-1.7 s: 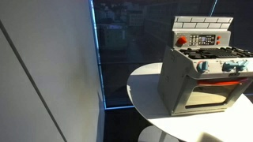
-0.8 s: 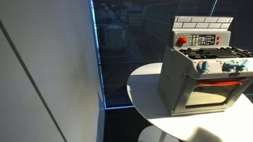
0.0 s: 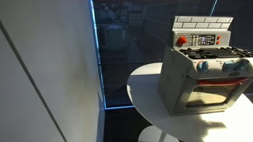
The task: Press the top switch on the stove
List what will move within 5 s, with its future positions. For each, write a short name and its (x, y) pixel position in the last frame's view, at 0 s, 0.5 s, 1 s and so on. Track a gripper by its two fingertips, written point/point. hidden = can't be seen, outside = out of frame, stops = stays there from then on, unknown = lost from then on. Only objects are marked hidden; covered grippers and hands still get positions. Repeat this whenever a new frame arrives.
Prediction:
black robot gripper: outside outside outside outside (249, 33)/(251, 35) (242, 36)/(251, 38) (236, 37)/(251, 39) (232, 37)/(251, 39) (228, 38)/(248, 40) (225, 39)/(245, 40) (224, 39)/(244, 40)

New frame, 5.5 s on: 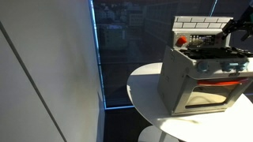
black robot gripper: (222, 39)/(242, 40) (221, 38)/(240, 39) (220, 39)/(239, 40) (220, 39)/(239, 40) (218, 39)/(237, 41) (218, 39)/(237, 41) (218, 39)/(237, 41) (218, 40)/(237, 41) (219, 39)/(238, 40) stops

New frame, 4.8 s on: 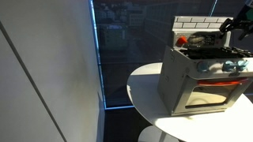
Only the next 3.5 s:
black robot gripper: (220, 38)/(240, 39) (220, 37)/(239, 39) (219, 37)/(238, 38) (219, 37)/(238, 38) (223, 37)/(242, 38) (232, 38)/(251, 39) outside outside

